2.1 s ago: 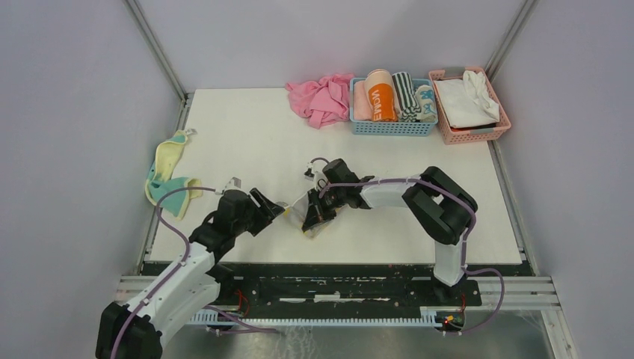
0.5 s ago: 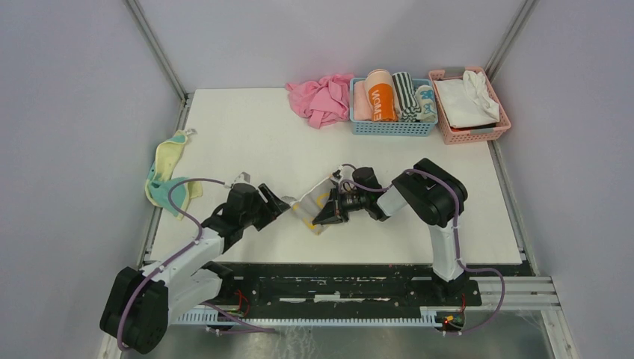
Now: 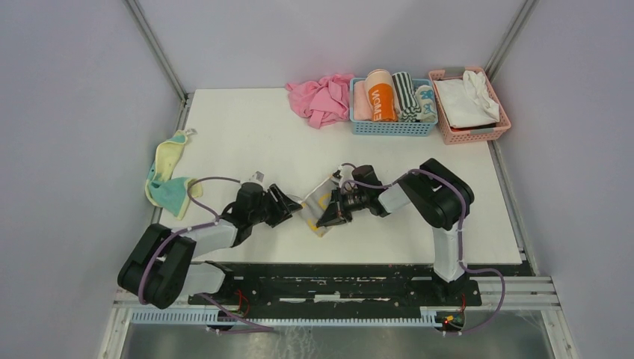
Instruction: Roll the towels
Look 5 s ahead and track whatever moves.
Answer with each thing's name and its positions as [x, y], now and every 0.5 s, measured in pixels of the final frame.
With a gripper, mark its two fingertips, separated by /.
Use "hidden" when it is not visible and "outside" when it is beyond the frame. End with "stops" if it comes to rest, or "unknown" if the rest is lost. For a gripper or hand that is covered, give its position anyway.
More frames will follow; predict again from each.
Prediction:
grey and yellow towel: [319, 207] [326, 210] [330, 205] [333, 200] [326, 204] [321, 211] [324, 214] [327, 214] [331, 212] [332, 209] [332, 206]
robot's left gripper: [291, 213]/[301, 206] [307, 209]/[312, 205] [307, 208]/[312, 205] [307, 208]/[311, 205] [302, 213]/[307, 210] [278, 224]/[292, 213] [286, 222]/[298, 211] [300, 212]/[307, 206] [308, 210]/[312, 207] stops
robot's right gripper: [319, 225]/[319, 225] [323, 225]/[325, 225] [315, 224]/[323, 217] [321, 228]/[327, 221] [321, 229]/[321, 229] [310, 234]/[310, 234] [313, 228]/[313, 228] [316, 228]/[316, 228] [323, 224]/[328, 223] [317, 226]/[323, 219] [320, 231]/[326, 224]

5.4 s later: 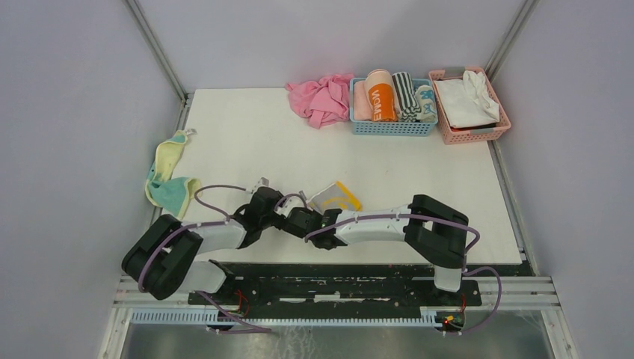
grey and yellow towel: [332, 203] [322, 215] [320, 218] [322, 215] [323, 212] [324, 207] [323, 207] [314, 215] stops
robot's left gripper: [301, 215]/[305, 212] [279, 222]/[288, 211] [286, 227]/[297, 214] [298, 216]/[305, 207] [303, 212]/[308, 207] [301, 212]/[305, 207] [300, 213]/[306, 207] [285, 223]/[294, 213] [275, 224]/[287, 209] [287, 220]/[297, 210] [296, 215]/[304, 208]
robot's right gripper: [322, 230]/[325, 226] [310, 233]/[310, 233] [313, 230]/[313, 230] [318, 228]/[318, 228] [324, 223]/[328, 222] [311, 227]/[319, 217] [316, 230]/[323, 220] [311, 232]/[311, 232] [304, 230]/[304, 230] [311, 228]/[311, 229] [319, 226]/[327, 222]

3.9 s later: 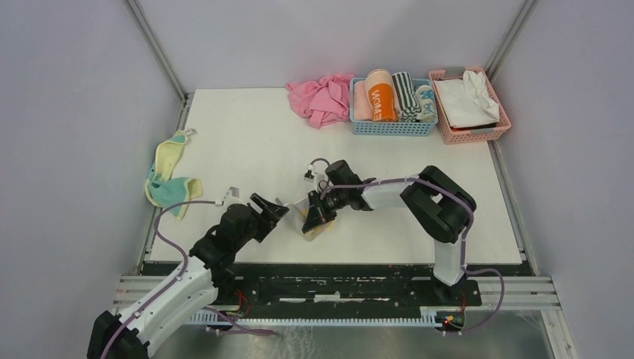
grey and yellow towel: [313, 217] [313, 216] [314, 216] [315, 214] [317, 211] [317, 213] [325, 214] [327, 215] [320, 217] stops
robot's left gripper: [275, 223]/[287, 208] [284, 221]/[295, 210] [296, 215]/[304, 208] [298, 214]/[307, 207] [298, 215]/[307, 206] [291, 220]/[304, 207] [306, 217]/[318, 205] [322, 210]/[328, 204] [305, 214]/[310, 209] stops
robot's right gripper: [304, 230]/[304, 230] [310, 229]/[310, 229] [319, 226]/[325, 224] [310, 230]/[320, 218] [316, 229]/[319, 225] [320, 228]/[321, 228] [327, 228]/[328, 228] [336, 229]/[338, 229] [325, 224]/[338, 216] [314, 229]/[332, 217] [308, 230]/[326, 219]

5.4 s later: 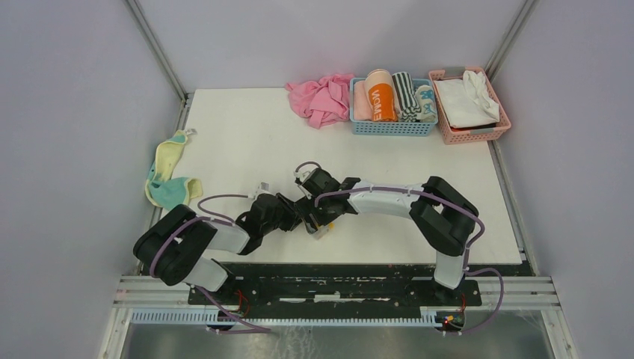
grey and yellow towel: [317, 220] [321, 218] [347, 189] [380, 152] [399, 132] [417, 112] [421, 105] [419, 102] [420, 101] [421, 100] [420, 95]
robot's left gripper: [307, 214]/[310, 209] [309, 213]/[313, 206] [282, 186]/[289, 172] [236, 153]/[256, 140] [220, 161]/[245, 152] [219, 164]/[244, 155] stops
robot's right gripper: [309, 230]/[325, 220] [316, 225]/[320, 223] [351, 207]/[353, 206] [417, 105]/[421, 104] [433, 100]/[436, 99] [420, 105]/[423, 105] [418, 101]/[421, 101] [410, 103]/[419, 102] [409, 99]/[424, 97] [407, 96]/[426, 94] [408, 105]/[430, 105]

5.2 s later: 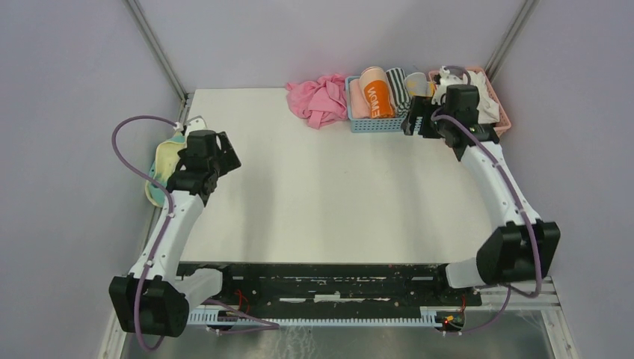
yellow and teal hippo towel: [169, 178] [171, 177] [181, 174] [227, 170] [269, 184] [269, 184] [274, 188] [304, 194] [322, 198] [317, 197] [322, 190]
robot's left gripper: [207, 169]/[231, 158] [168, 190]/[184, 172] [184, 196]/[186, 193] [288, 185]/[295, 182] [287, 182]/[304, 175] [258, 189]/[274, 179] [264, 189]/[278, 180] [285, 210]/[301, 203] [286, 208]/[304, 200] [264, 205]/[280, 193] [269, 201]/[285, 190]
robot's right gripper: [403, 125]/[426, 127] [380, 162]/[400, 161] [375, 166]/[396, 162] [375, 170]/[395, 166] [352, 195]/[368, 188] [318, 221]/[328, 210] [325, 215]/[325, 215] [365, 181]/[365, 181] [373, 165]/[382, 162] [364, 207]/[373, 205] [386, 197]/[397, 198]

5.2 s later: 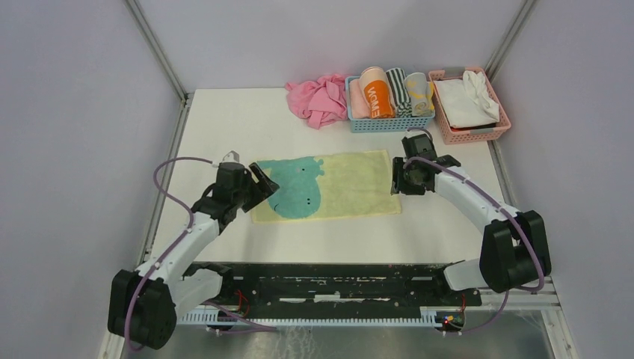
robot's left gripper: [261, 198]/[277, 186] [244, 224]/[259, 212] [242, 227]/[254, 217] [244, 186]/[260, 178] [258, 158]/[269, 157] [264, 163]/[271, 162] [269, 161]/[269, 160] [269, 160]/[269, 160] [269, 161]/[269, 161] [268, 161]/[268, 161] [267, 149]/[267, 149]
robot's right gripper: [393, 192]/[405, 193] [396, 210]/[405, 210] [398, 217]/[402, 218] [395, 196]/[408, 197] [390, 190]/[403, 190] [389, 192]/[402, 192] [392, 183]/[404, 182] [395, 163]/[403, 163] [395, 167]/[401, 167] [399, 167]/[399, 167] [407, 147]/[407, 147]

